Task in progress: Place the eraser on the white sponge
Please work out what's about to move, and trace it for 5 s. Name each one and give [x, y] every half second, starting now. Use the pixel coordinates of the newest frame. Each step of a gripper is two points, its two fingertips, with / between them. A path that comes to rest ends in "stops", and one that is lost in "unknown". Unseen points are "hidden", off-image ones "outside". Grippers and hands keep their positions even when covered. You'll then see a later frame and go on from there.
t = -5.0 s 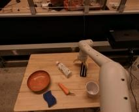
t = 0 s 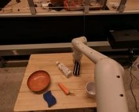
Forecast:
black and white striped eraser: [77, 68] [76, 69] [74, 69] [73, 70] [72, 70] [71, 71] [69, 71] [68, 72] [67, 72] [66, 73] [65, 73]
robot's right gripper: [76, 64]/[73, 63] [75, 64]/[72, 63] [73, 64]/[70, 63] [71, 65]/[68, 64] [70, 66]/[67, 65] [69, 66]/[65, 66] [68, 66]/[64, 66] [67, 67]/[63, 67] [66, 67]/[62, 67] [64, 67]/[60, 67] [63, 69]/[59, 68]

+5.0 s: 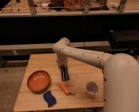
black and white striped eraser: [65, 73] [64, 75] [63, 76] [62, 78] [61, 80] [61, 81] [60, 83] [59, 85] [58, 87] [58, 88] [57, 90]
robot's right gripper: [63, 69]/[59, 68] [62, 71]/[57, 71] [60, 73]/[56, 73] [59, 75]/[54, 75] [58, 77]/[54, 78] [57, 78]/[53, 79] [56, 80]/[52, 81] [55, 82]/[50, 84] [54, 84]/[49, 85] [53, 85]/[48, 86] [52, 85]/[48, 87]

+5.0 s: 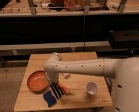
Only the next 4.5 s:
black and white striped eraser: [57, 90] [57, 90] [56, 91] [56, 91] [56, 92] [56, 92] [55, 93] [55, 93] stops
robot's right gripper: [52, 85]/[48, 87] [52, 85]/[47, 87] [51, 86]/[47, 88] [51, 86]/[47, 88] [51, 86]/[47, 88] [51, 86]/[47, 88] [51, 86]/[47, 88] [51, 87]/[47, 89] [51, 87]/[47, 89] [50, 89]/[46, 91]

